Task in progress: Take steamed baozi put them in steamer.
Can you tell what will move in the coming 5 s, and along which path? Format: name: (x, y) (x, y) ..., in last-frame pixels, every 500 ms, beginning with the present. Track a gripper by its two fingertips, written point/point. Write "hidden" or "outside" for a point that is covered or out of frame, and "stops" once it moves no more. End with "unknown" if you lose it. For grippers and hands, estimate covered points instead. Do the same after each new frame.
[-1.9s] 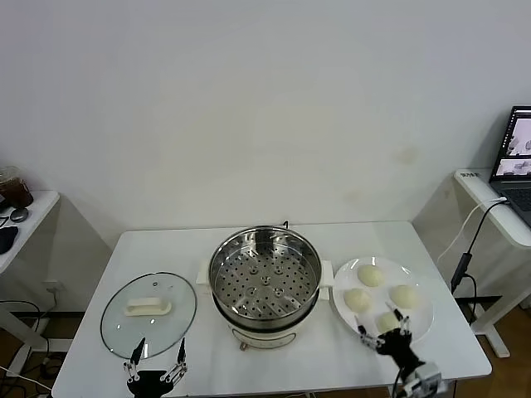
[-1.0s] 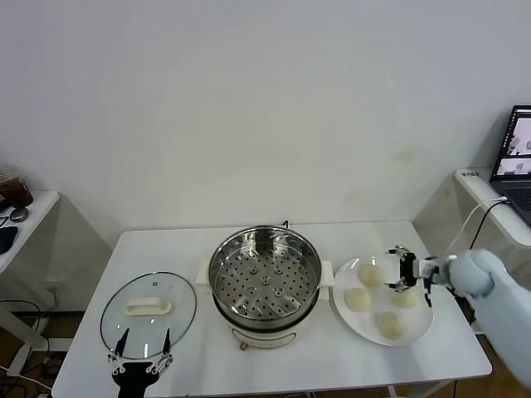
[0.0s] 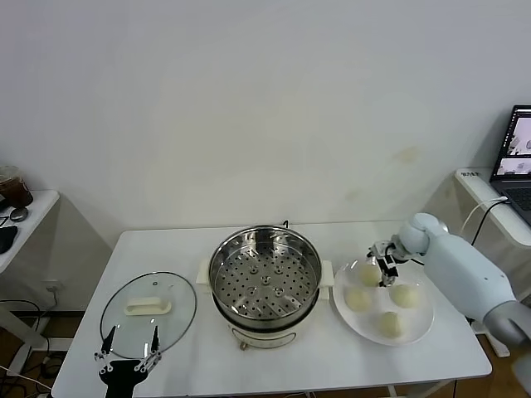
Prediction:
white baozi: (370, 275) (369, 274) (361, 252) (337, 226) (277, 237) (264, 251) stops
robot's left gripper: (116, 327)/(156, 327) (110, 326)/(152, 326) (111, 324)/(153, 324) (110, 319)/(152, 319) (102, 318)/(144, 317) (96, 319)/(140, 317) (93, 318)/(137, 316) (93, 314)/(137, 313) (90, 302)/(135, 302) stops
robot's right gripper: (366, 262)/(375, 286) (365, 266)/(372, 283) (365, 256)/(373, 273) (323, 206)/(335, 224) (258, 232)/(277, 245) (253, 255)/(275, 260) (251, 254)/(273, 257) (247, 241)/(277, 247) (294, 210)/(318, 232) (355, 245)/(370, 273) (362, 271)/(376, 299)

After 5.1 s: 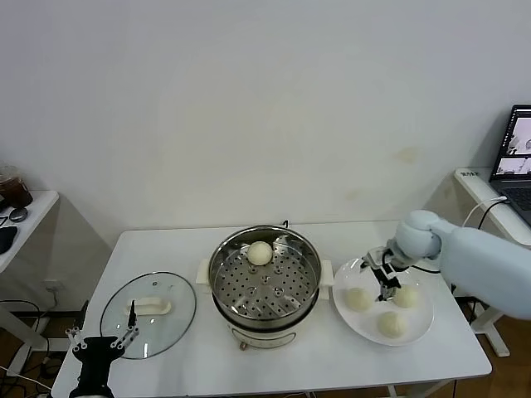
white baozi: (358, 299) (358, 299) (358, 299) (344, 270) (330, 241) (292, 240) (254, 259) (240, 271) (238, 276) stops
robot's left gripper: (88, 301)/(133, 301) (84, 303)/(129, 302) (85, 302)/(130, 302) (85, 301)/(130, 300) (94, 294)/(139, 294) (92, 291)/(136, 291) (87, 292)/(131, 291) (86, 292)/(130, 291) (86, 291)/(130, 290) (91, 288)/(134, 288) (96, 289)/(138, 290)
robot's right gripper: (360, 274)/(374, 301) (352, 282)/(364, 309) (353, 290)/(361, 308) (358, 283)/(364, 296) (342, 229)/(348, 244) (285, 233)/(289, 248) (251, 254)/(254, 269) (236, 267)/(238, 283) (241, 256)/(248, 286) (306, 241)/(321, 271) (378, 271)/(393, 302)

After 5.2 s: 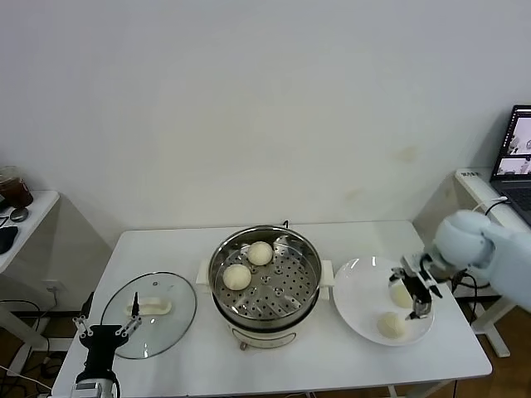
white baozi: (392, 324) (392, 324) (392, 324) (391, 322) (381, 286) (331, 252) (270, 274) (265, 289) (266, 296) stops
robot's left gripper: (94, 291)/(136, 292) (88, 294)/(131, 294) (88, 294)/(131, 294) (87, 294)/(130, 293) (89, 289)/(132, 289) (88, 287)/(132, 288) (79, 290)/(124, 289) (75, 292)/(120, 291) (76, 294)/(121, 292) (76, 290)/(121, 289) (83, 285)/(127, 285)
robot's right gripper: (389, 287)/(404, 319) (392, 304)/(406, 335) (389, 308)/(400, 334) (391, 313)/(397, 328) (388, 282)/(394, 297) (327, 231)/(336, 246) (263, 268)/(279, 278) (255, 285)/(273, 288) (255, 293)/(279, 294) (263, 263)/(296, 271) (347, 237)/(367, 264)

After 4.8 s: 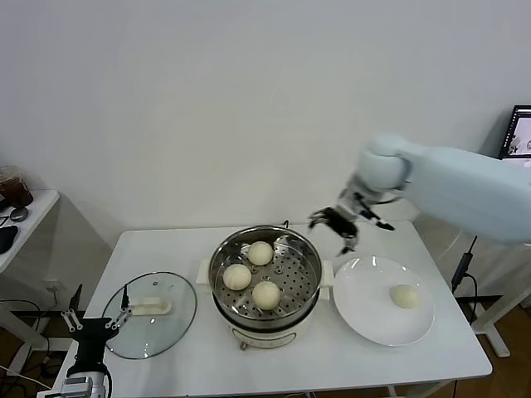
white baozi: (405, 296) (405, 296) (405, 296) (405, 296) (404, 289) (400, 270) (347, 238) (298, 247) (286, 262) (286, 266) (286, 268)
robot's right gripper: (307, 236)/(334, 258) (387, 257)/(402, 286) (409, 274)/(421, 303) (400, 280)/(411, 307) (400, 286)/(408, 305) (399, 272)/(407, 291) (343, 223)/(351, 243) (293, 242)/(300, 263) (284, 255)/(289, 275) (283, 253)/(289, 279) (283, 237)/(286, 269)

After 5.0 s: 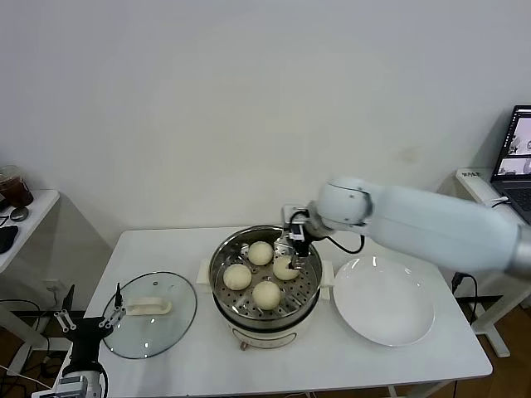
glass lid with white handle: (149, 315) (149, 315) (149, 315) (149, 315) (149, 315) (149, 315) (143, 314) (137, 313) (155, 301) (190, 283) (224, 265)
robot's left gripper: (72, 286)/(117, 284) (76, 288)/(121, 286) (82, 289)/(127, 289) (94, 290)/(123, 303) (132, 296)/(139, 314) (144, 286)/(146, 304) (146, 285)/(146, 296) (143, 288)/(144, 291) (123, 280)/(124, 282) (130, 243)/(132, 246) (203, 231)/(204, 235)
robot's right gripper: (283, 237)/(286, 269) (290, 204)/(277, 236) (352, 215)/(321, 235) (427, 278)/(390, 283) (440, 305)/(402, 306) (446, 313)/(407, 313) (445, 313)/(406, 314) (442, 313)/(403, 314) (430, 311)/(392, 315) (415, 311)/(379, 318) (408, 313)/(373, 319)

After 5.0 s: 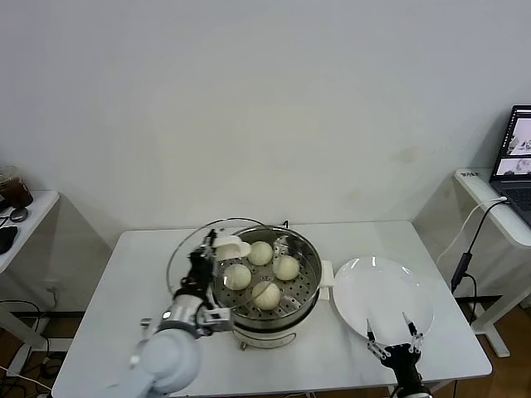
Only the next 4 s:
glass lid with white handle: (224, 265) (251, 266) (264, 268) stops
robot's left gripper: (203, 231)/(204, 235) (248, 232)/(249, 235) (262, 236)/(262, 239) (262, 236)/(262, 239) (261, 239)/(261, 241) (260, 237)/(262, 247) (242, 247)/(264, 271) (160, 295)/(202, 304) (142, 345)/(182, 346)
robot's right gripper: (408, 313)/(373, 319) (405, 313)/(370, 319) (403, 313)/(369, 320) (403, 314)/(369, 321) (402, 315)/(367, 322) (401, 315)/(367, 322) (399, 314)/(365, 322) (392, 321)/(358, 330) (377, 336)/(344, 346)

